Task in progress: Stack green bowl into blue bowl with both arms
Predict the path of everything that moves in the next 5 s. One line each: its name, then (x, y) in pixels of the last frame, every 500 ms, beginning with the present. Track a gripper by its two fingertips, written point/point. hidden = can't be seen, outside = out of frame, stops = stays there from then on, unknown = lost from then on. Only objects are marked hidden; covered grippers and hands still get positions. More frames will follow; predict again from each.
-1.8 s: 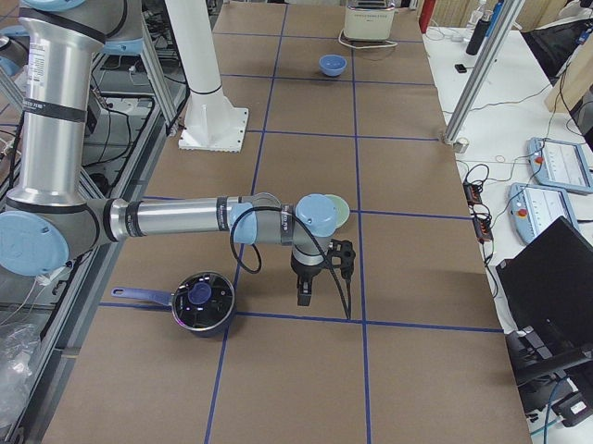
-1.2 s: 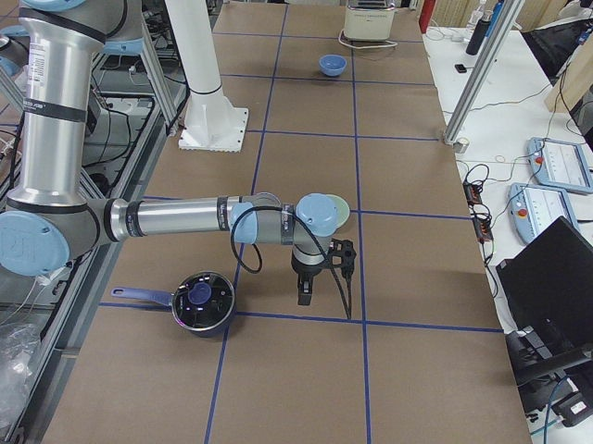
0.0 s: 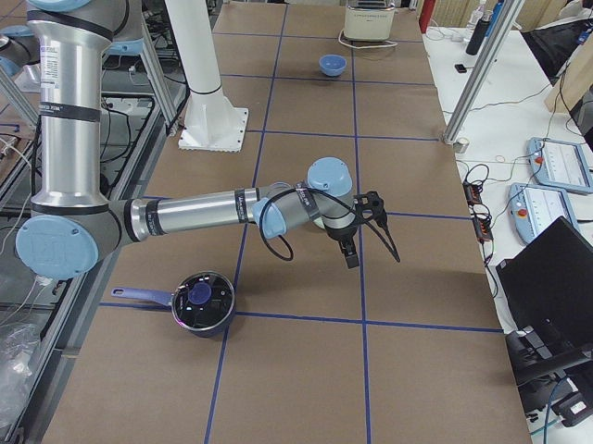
blue bowl: (333, 65) (333, 65) (333, 65) (334, 68) (337, 73) (339, 80) (328, 104) (321, 120) (320, 124) stops
robot's left gripper: outside (352, 17)/(345, 23) (341, 48)/(336, 56) (336, 60)/(333, 66) (337, 67)/(336, 67) (341, 80)/(340, 80) (328, 106)/(327, 106) (323, 118)/(323, 118) (323, 118)/(323, 120) (332, 99)/(328, 109) (348, 55)/(341, 65)
robot's right gripper: (343, 235)/(352, 263) (349, 205)/(355, 229) (347, 202)/(352, 225) stops

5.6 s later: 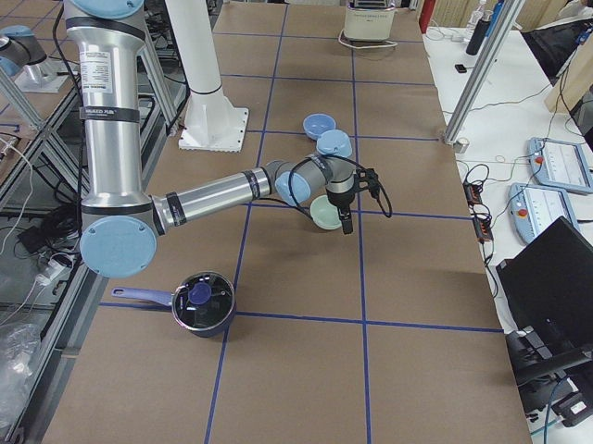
green bowl: (330, 212) (330, 212) (330, 212) (329, 212) (329, 212) (339, 176) (350, 136) (341, 127) (331, 121) (325, 119) (322, 121)
robot's left gripper: outside/(352, 4) outside outside stops
robot's right gripper: (342, 210)/(347, 232) (336, 208)/(342, 230) (331, 213)/(339, 234) (331, 221)/(336, 234) (333, 225)/(334, 226) (343, 198)/(344, 199) (350, 148)/(350, 149) (336, 119)/(336, 120) (326, 121)/(326, 122) (323, 130)/(323, 131) (320, 131)/(320, 132)

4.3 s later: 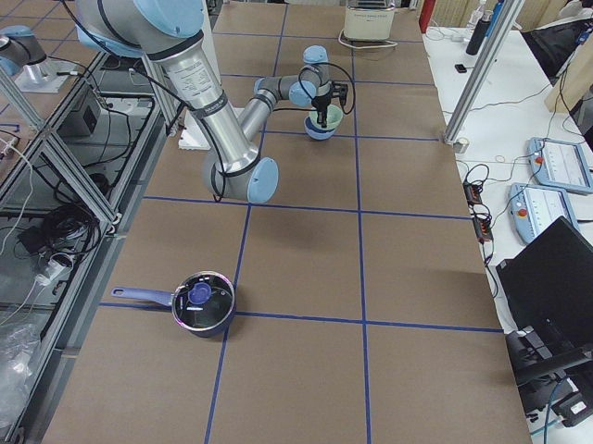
robot's right gripper: (324, 127)/(324, 127) (321, 132)/(321, 132) (319, 131)/(319, 132) (318, 131)/(318, 131) (318, 131)/(317, 132) (317, 132)/(317, 133) (329, 128)/(328, 136) (364, 139)/(365, 156) (376, 192)/(383, 214) (343, 268)/(351, 298) (314, 302)/(318, 336)

